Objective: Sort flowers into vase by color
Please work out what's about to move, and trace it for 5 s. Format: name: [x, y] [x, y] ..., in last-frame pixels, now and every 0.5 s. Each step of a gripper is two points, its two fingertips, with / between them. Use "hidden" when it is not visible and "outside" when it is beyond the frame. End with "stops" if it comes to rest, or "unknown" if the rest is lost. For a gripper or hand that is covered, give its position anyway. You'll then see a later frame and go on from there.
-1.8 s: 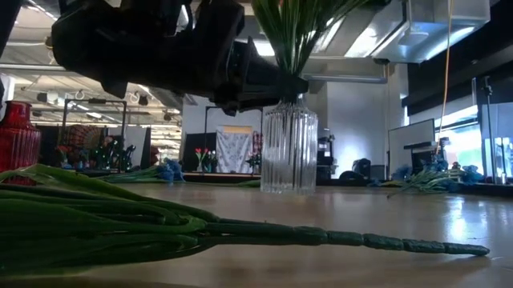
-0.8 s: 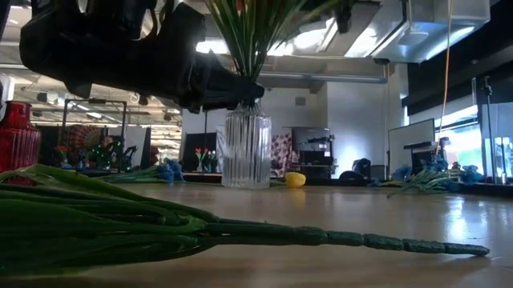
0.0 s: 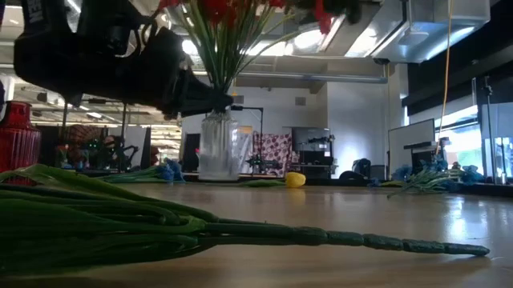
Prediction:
clear ribbed glass vase: [219, 145] [252, 153] [258, 156] stops
red flower bunch: [227, 46] [259, 53] [265, 58] stops
robot's left gripper: [230, 101]/[232, 98] [267, 113]/[271, 110] [264, 122]/[271, 117] [257, 119]/[263, 113] [252, 128]/[258, 123] [246, 129]/[253, 121] [189, 126]/[193, 124] [198, 149]/[203, 147] [187, 176]/[192, 176] [181, 187]/[187, 188] [183, 189]/[186, 190]

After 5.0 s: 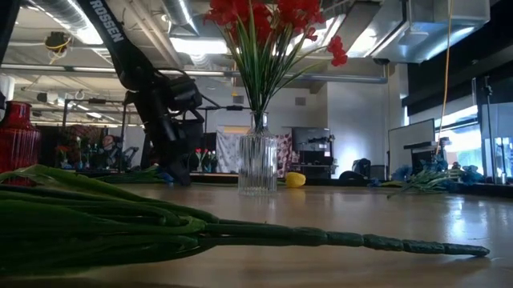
yellow tulip: [255, 182] [234, 184] [213, 185] [193, 186] [203, 186] [205, 186] [144, 106] [90, 40] [88, 31] [92, 8] [74, 15]
robot's left gripper: [183, 189]/[186, 190] [176, 188]/[176, 188] [112, 179]/[112, 179] [131, 163]/[137, 162] [191, 184]/[204, 186] [194, 192]/[200, 194] [163, 105]/[164, 104] [123, 25]/[124, 24] outside outside outside

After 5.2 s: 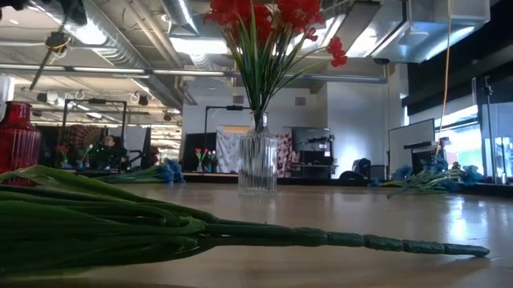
yellow tulip: [67, 18] [70, 8] [109, 8] [151, 7] [199, 10] [230, 18] [237, 24] [203, 24] [93, 25] [67, 28] [41, 31]

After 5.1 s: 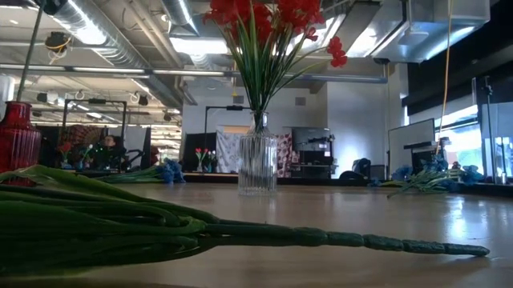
yellow tulip: [36, 32] [35, 40] [27, 46] [20, 57] [31, 62] [41, 64] [45, 63] [43, 62] [47, 64] stops
robot's left gripper: outside outside [51, 18]/[42, 7] [35, 28]/[27, 14] [16, 64]/[4, 46] outside outside outside [147, 36]/[156, 30] [153, 92]/[163, 90] [152, 142]/[163, 142]

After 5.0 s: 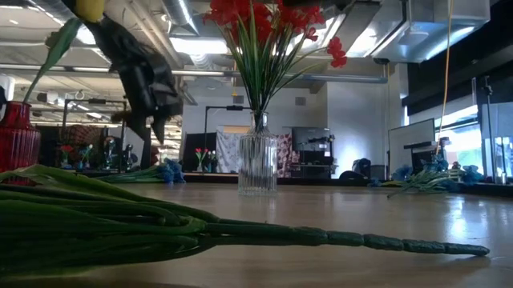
yellow tulip: hidden hidden [141, 176] [141, 176] [139, 176] hidden hidden hidden [50, 28] [56, 32] [59, 35]
blue flower bunch: [144, 174] [154, 174] [162, 175] stops
robot's left gripper: [152, 142]/[163, 142] [148, 170]/[158, 171] [154, 169]/[164, 170] [156, 173]/[164, 172] [150, 180]/[151, 180] [178, 91]/[178, 91] outside outside outside outside [82, 4]/[82, 3]
robot's right gripper: outside outside/[284, 15] outside/[283, 14] outside/[283, 14] outside/[282, 14] outside/[282, 14] outside/[273, 3] outside stops

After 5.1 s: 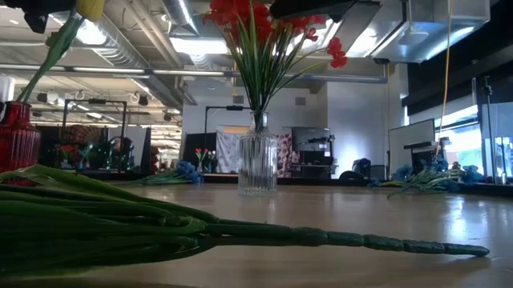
yellow tulip: [59, 35] [80, 28] [78, 20] [84, 28] [89, 32] hidden hidden hidden hidden hidden hidden
robot's left gripper: [83, 4]/[82, 3] outside outside [93, 20]/[93, 19] [98, 23]/[98, 22] [82, 26]/[83, 25] [121, 14]/[121, 14] outside outside outside outside
robot's right gripper: outside outside outside outside/[275, 7] outside/[273, 11] outside/[272, 16] outside/[266, 27] outside/[265, 29] outside/[260, 22] outside/[257, 18] outside/[256, 19]

